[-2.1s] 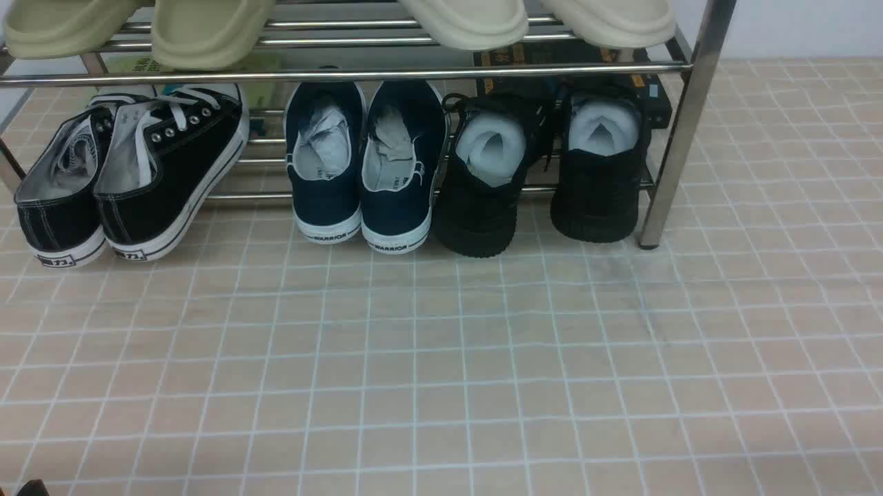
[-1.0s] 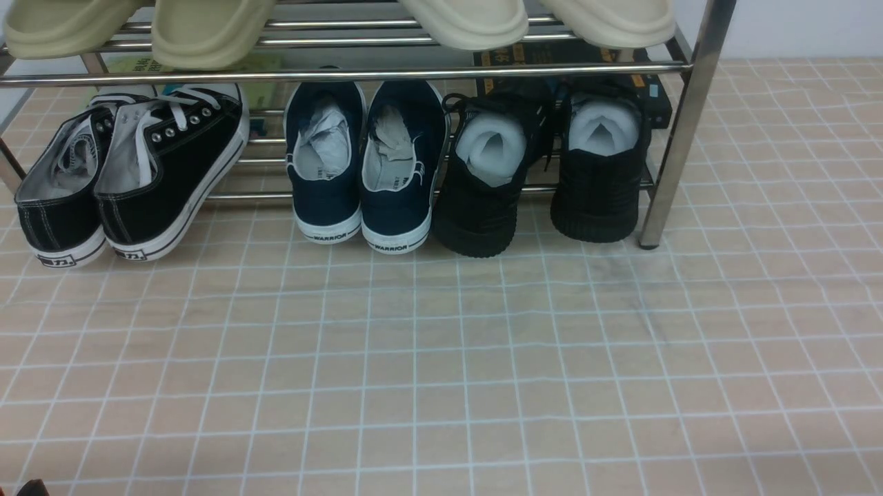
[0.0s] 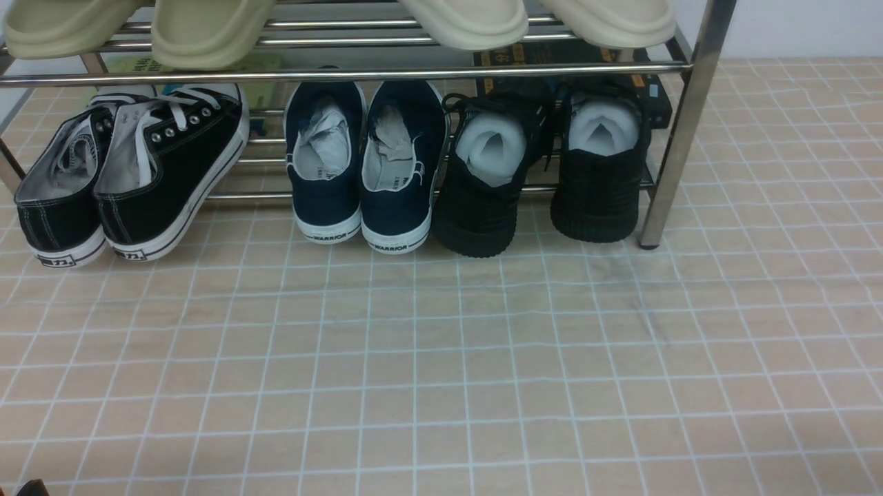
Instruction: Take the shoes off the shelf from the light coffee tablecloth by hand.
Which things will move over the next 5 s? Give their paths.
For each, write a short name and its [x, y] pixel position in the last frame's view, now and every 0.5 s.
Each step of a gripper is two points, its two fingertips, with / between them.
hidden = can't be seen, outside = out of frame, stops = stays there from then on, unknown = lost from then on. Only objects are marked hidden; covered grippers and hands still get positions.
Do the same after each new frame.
black sneaker: [488, 168] [488, 168] [488, 168] [488, 168] [488, 168] [488, 168] [488, 168] [494, 171] [479, 166] [478, 211] [507, 335]
robot's right gripper: outside outside outside [686, 261]/[687, 262] [537, 223]/[543, 222] [434, 168]/[474, 169] [442, 151]/[483, 148] [456, 179]/[471, 178] [454, 159]/[455, 159] [417, 124]/[420, 123] [464, 288]/[467, 286]

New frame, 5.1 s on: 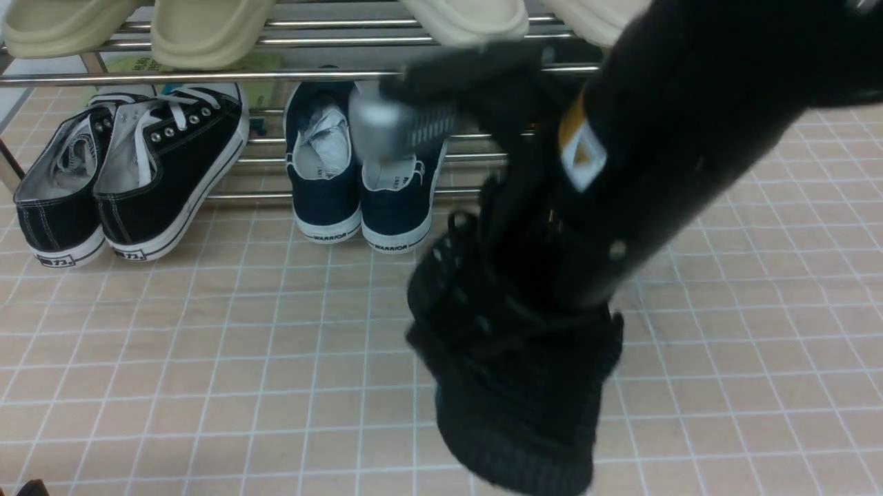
black sneaker: [513, 360] [544, 362] [521, 340] [519, 335] [539, 311] [531, 351] stops
black sneaker: hidden hidden [600, 158] [600, 158] [600, 158] [600, 158] [600, 158] hidden [600, 160] [600, 164] [616, 199]
robot's right gripper: [475, 335]/[479, 333] [517, 357]/[520, 355] [477, 355]/[480, 353] [485, 352]/[488, 349] [508, 327]/[513, 325] [494, 365]/[520, 345] [523, 338]/[546, 319] [586, 190]/[586, 189] [543, 134]/[581, 126] [536, 169]/[577, 160] [583, 163]/[585, 163]

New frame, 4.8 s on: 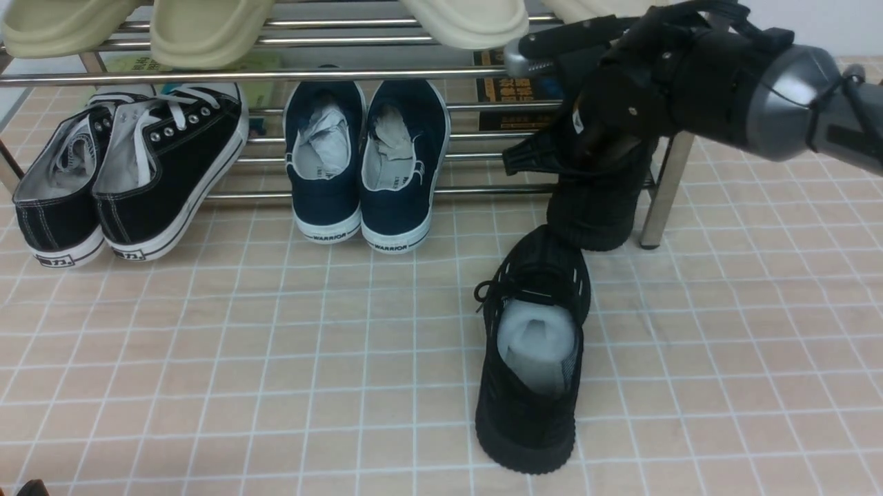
black sneaker: [599, 168] [642, 245] [686, 322] [704, 335] [698, 296] [661, 327] [660, 339] [655, 349] stops
robot's right gripper: [562, 166]/[568, 164] [625, 170]/[627, 169] [682, 247]/[685, 247] [684, 307]/[687, 306] [666, 271]/[668, 270] [620, 322]/[623, 321] [615, 340]/[636, 334] [676, 301]/[698, 290] outside outside outside

